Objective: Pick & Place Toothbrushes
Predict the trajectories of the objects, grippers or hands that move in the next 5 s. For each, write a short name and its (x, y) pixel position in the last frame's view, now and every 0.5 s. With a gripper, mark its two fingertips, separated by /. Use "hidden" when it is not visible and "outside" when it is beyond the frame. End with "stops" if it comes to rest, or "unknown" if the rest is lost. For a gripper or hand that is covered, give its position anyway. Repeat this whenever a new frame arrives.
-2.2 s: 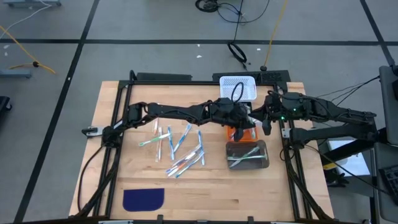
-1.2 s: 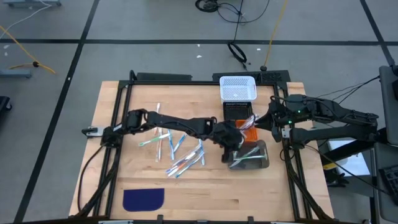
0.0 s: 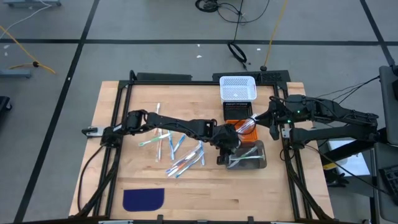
wrapped orange toothbrush: (186, 156) (186, 156) (186, 156) (186, 156) (186, 156) (186, 156) (185, 157) (185, 158) (185, 156) (189, 151) (198, 148)
wrapped purple toothbrush: (181, 162) (181, 162) (181, 162) (181, 162) (181, 162) (181, 162) (181, 162) (181, 162) (181, 161) (185, 155) (193, 152)
robot's left gripper: (234, 149)/(234, 154) (236, 150)/(235, 157) (227, 149)/(227, 156) (202, 141)/(203, 149) (199, 143)/(200, 150) (185, 148)/(187, 155) (182, 153)/(185, 159) (183, 157)/(185, 163) (184, 160)/(184, 160) (187, 155)/(187, 155) (192, 152)/(192, 152)
robot's right gripper: (255, 122)/(256, 119) (255, 122)/(256, 120) (254, 125)/(254, 122) (253, 124)/(254, 122) (253, 127)/(253, 124) (251, 125)/(251, 122) (250, 124)/(250, 122) (250, 124)/(250, 121) (250, 124)/(250, 122) (241, 128)/(241, 126) (231, 134)/(231, 132)

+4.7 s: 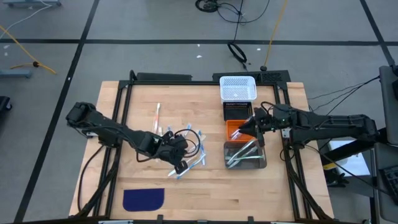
wrapped orange toothbrush: (192, 148) (201, 147) (206, 146) (206, 145) (207, 145) (208, 142) (214, 130) (220, 119) (227, 107) (236, 104) (239, 106)
wrapped purple toothbrush: (188, 152) (197, 152) (201, 152) (202, 152) (202, 152) (203, 154) (204, 161) (206, 168) stops
robot's left gripper: (188, 152)/(188, 152) (196, 152)/(196, 152) (201, 149)/(201, 149) (201, 149)/(201, 149) (203, 150)/(203, 150) (202, 151)/(202, 151) (201, 149)/(202, 151) (200, 147)/(201, 152) (200, 144)/(201, 150) (200, 141)/(202, 146) (201, 138)/(202, 143)
robot's right gripper: (239, 131)/(239, 128) (226, 136)/(225, 134) (221, 138)/(220, 136) (221, 137)/(220, 135) (218, 138)/(216, 133) (214, 137)/(213, 135) (214, 135)/(214, 134) (218, 118)/(218, 117) (232, 100)/(232, 99) (241, 95)/(242, 94) (243, 100)/(244, 99)

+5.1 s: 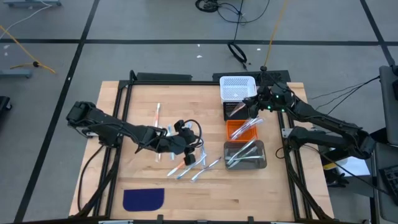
wrapped orange toothbrush: (239, 107) (239, 108) (242, 112) (244, 114) (244, 114) (244, 114) (244, 114) (244, 114) (244, 114) hidden hidden
wrapped blue toothbrush: (182, 139) (182, 139) (182, 139) (182, 139) (182, 139) (182, 139) (182, 139) (182, 135) (201, 124) (213, 118) (217, 117)
robot's left gripper: (201, 138)/(202, 143) (201, 137)/(202, 142) (201, 137)/(202, 142) (197, 137)/(199, 142) (187, 129)/(190, 132) (183, 131)/(186, 134) (181, 136)/(184, 139) (183, 135)/(183, 136) (205, 124)/(205, 124) (218, 117)/(218, 118) (218, 118)/(218, 118)
robot's right gripper: (243, 100)/(244, 99) (239, 101)/(240, 100) (239, 98)/(244, 94) (234, 108)/(236, 103) (229, 120)/(230, 113) (229, 121)/(229, 114) (229, 121)/(229, 114) (229, 121)/(229, 114) (229, 120)/(229, 113) (226, 117)/(226, 110) (221, 114)/(221, 107)

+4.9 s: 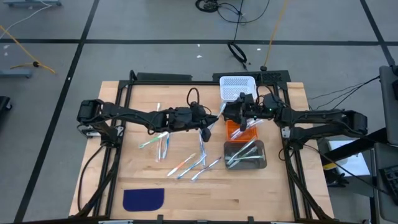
wrapped blue toothbrush: (217, 117) (218, 115) (223, 109) (231, 91) (236, 81) (238, 83) (238, 85) (239, 87) (241, 90) stops
robot's left gripper: (218, 118)/(218, 118) (218, 117)/(218, 118) (215, 115)/(215, 116) (208, 119)/(208, 120) (207, 122)/(208, 123) (207, 122)/(208, 123) (207, 122)/(208, 123) (207, 122)/(208, 123) (207, 122)/(208, 123) (201, 132)/(202, 133) (166, 131)/(167, 132)
robot's right gripper: (222, 113)/(222, 106) (220, 111)/(220, 110) (221, 108)/(221, 107) (231, 88)/(231, 88) (243, 76)/(243, 76) (241, 78)/(241, 78) (239, 79)/(242, 77) (239, 77)/(244, 75) (244, 78)/(248, 75) (238, 87)/(241, 83) (234, 92)/(237, 87)

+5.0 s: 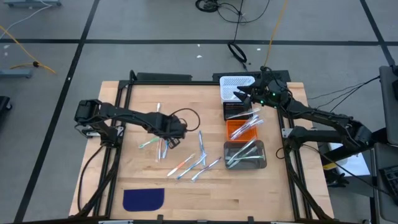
wrapped green toothbrush: (154, 140) (154, 140) (155, 144) (165, 139) (175, 135) (196, 126) (213, 122) (220, 122) (225, 125) (230, 131) (235, 137)
robot's left gripper: (166, 131)/(167, 132) (156, 134)/(160, 140) (160, 140)/(160, 142) (163, 139)/(164, 140) (179, 132)/(179, 132) (208, 124)/(208, 124) (217, 119)/(217, 120) (221, 119)/(221, 120) (226, 122)/(227, 123) (226, 120)/(226, 124) (219, 124)/(220, 128)
robot's right gripper: (234, 92)/(237, 87) (234, 92)/(237, 87) (234, 92)/(237, 87) (234, 92)/(237, 87) (233, 95)/(236, 90) (228, 108)/(229, 103) (227, 120)/(225, 113) (227, 122)/(225, 114) (227, 121)/(226, 114) (226, 119)/(226, 119) (236, 131)/(236, 131)

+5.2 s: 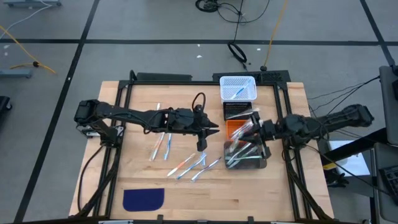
wrapped green toothbrush: (237, 139) (240, 146) (239, 149) (237, 152) stops
robot's left gripper: (219, 126)/(220, 130) (219, 128)/(219, 132) (219, 128)/(219, 132) (219, 128)/(219, 132) (218, 128)/(219, 132) (218, 128)/(219, 132) (218, 128)/(219, 132) (207, 130)/(207, 134) (177, 123)/(179, 125) (161, 117)/(163, 119) (154, 117)/(157, 118)
robot's right gripper: (239, 138)/(239, 137) (243, 142)/(243, 142) (243, 143)/(243, 143) (239, 147)/(239, 146) (241, 153)/(241, 146) (245, 154)/(245, 146) (246, 147)/(247, 140) stops

